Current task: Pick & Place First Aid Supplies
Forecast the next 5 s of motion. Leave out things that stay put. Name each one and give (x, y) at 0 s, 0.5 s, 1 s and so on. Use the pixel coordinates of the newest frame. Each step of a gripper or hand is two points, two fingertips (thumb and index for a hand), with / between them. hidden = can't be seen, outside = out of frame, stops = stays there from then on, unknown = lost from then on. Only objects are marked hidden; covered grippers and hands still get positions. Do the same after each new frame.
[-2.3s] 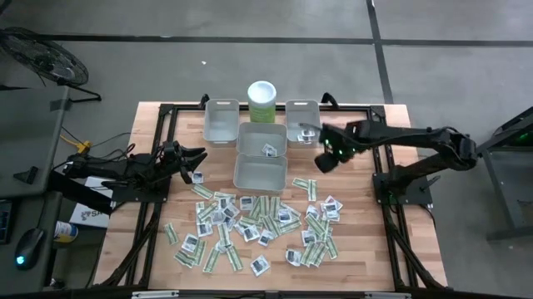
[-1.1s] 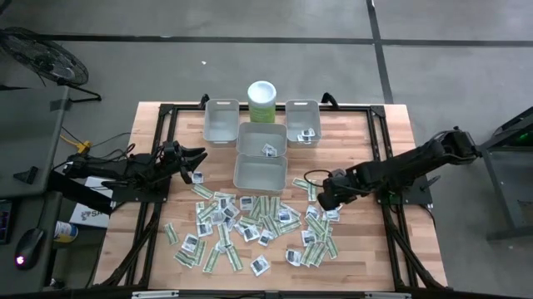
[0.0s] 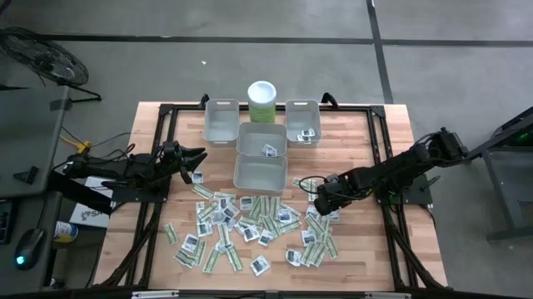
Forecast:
robot's right gripper: (331, 208)/(333, 207) (330, 207)/(330, 207) (320, 187)/(320, 187) (313, 140)/(313, 140) (308, 122)/(308, 122) (307, 126)/(311, 125) (323, 144)/(329, 142) (333, 180)/(339, 179) (331, 200)/(338, 199) (326, 201)/(333, 200) (328, 201)/(333, 200)

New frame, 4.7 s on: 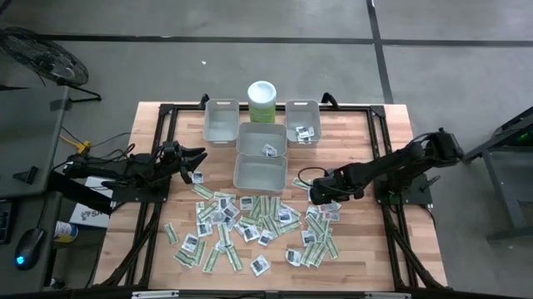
red and white packet: (332, 203) (331, 204) hidden hidden (294, 159) (281, 163) hidden hidden hidden (256, 176) (256, 176)
red and white packet: (327, 208) (327, 208) (323, 200) (320, 196) (320, 196) (320, 196) (320, 196) (320, 196) (320, 196) (320, 196) hidden
robot's right gripper: (326, 201)/(333, 200) (330, 199)/(333, 199) (331, 195)/(331, 195) (328, 180)/(328, 180) (297, 164)/(297, 164) (275, 161)/(275, 161) (269, 172)/(269, 172) (270, 175)/(272, 173) (292, 171)/(297, 167) (320, 190)/(327, 187) (323, 196)/(330, 195)

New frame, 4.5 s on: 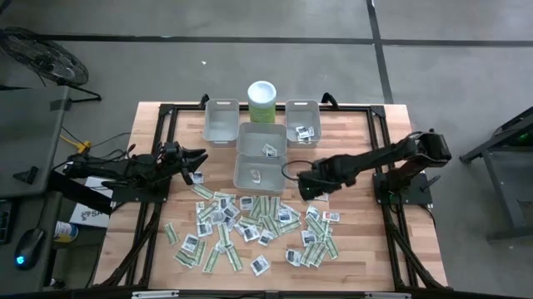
red and white packet: (320, 196) hidden hidden hidden hidden (302, 172) (294, 165) (280, 168) (272, 175) stops
robot's right gripper: (320, 190)/(327, 187) (323, 196)/(330, 195) (325, 198)/(330, 198) (329, 197)/(329, 197) (324, 184)/(324, 184) (305, 172)/(305, 172) (301, 163)/(301, 163) (286, 162)/(286, 162) (274, 168)/(274, 168) (274, 170)/(274, 169) (276, 172)/(281, 165)

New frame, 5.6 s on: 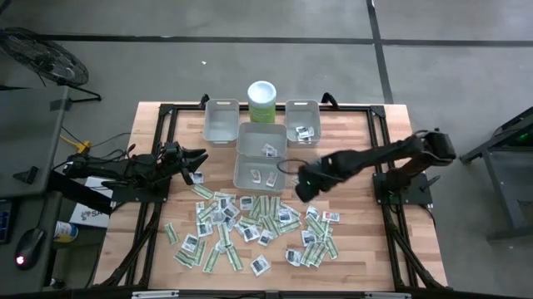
red and white packet: (331, 216) hidden hidden hidden hidden hidden hidden hidden hidden hidden (271, 164)
robot's right gripper: (312, 193)/(319, 189) (329, 218)/(338, 216) (331, 216)/(340, 214) (337, 213)/(339, 213) (333, 205)/(333, 205) (310, 186)/(310, 186) (283, 166)/(283, 166) (271, 166)/(271, 166) (271, 172)/(272, 164) (282, 182)/(287, 174) (310, 203)/(315, 197)

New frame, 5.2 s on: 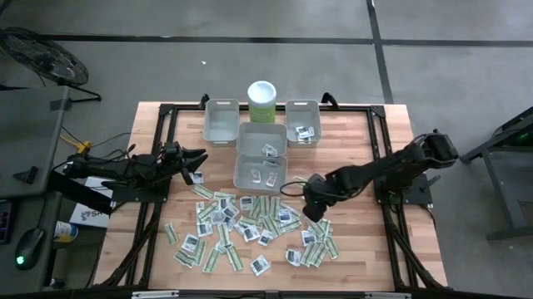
human hand: outside outside outside outside outside outside outside (316, 297)/(331, 290) (317, 290)/(328, 273) (317, 292)/(327, 275) outside
robot's right gripper: (315, 208)/(321, 202) (315, 211)/(320, 205) (316, 215)/(321, 211) (318, 212)/(319, 212) (308, 198)/(308, 198) (311, 169)/(311, 169) (319, 139)/(319, 139) (312, 118)/(312, 118) (311, 121)/(311, 120) (311, 128)/(315, 124) (321, 165)/(326, 159)

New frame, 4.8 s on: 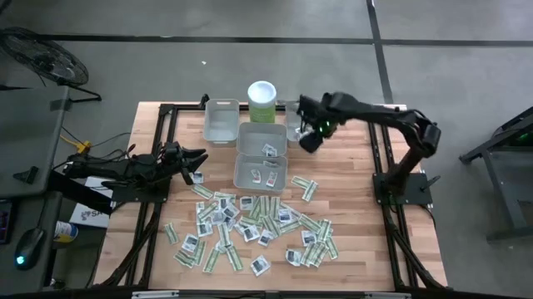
green wrapped bandage: (310, 190) (310, 190) (310, 190) hidden hidden hidden hidden hidden (259, 186) (252, 176) (246, 165)
robot's right gripper: (315, 144)/(321, 139) (318, 179)/(321, 173) (308, 196)/(309, 189) (304, 201)/(306, 194) (305, 201)/(307, 195) (305, 201)/(305, 201) (298, 207)/(298, 207) (289, 211)/(289, 211) (259, 187)/(259, 187) (251, 172)/(251, 172) (249, 159)/(249, 159)

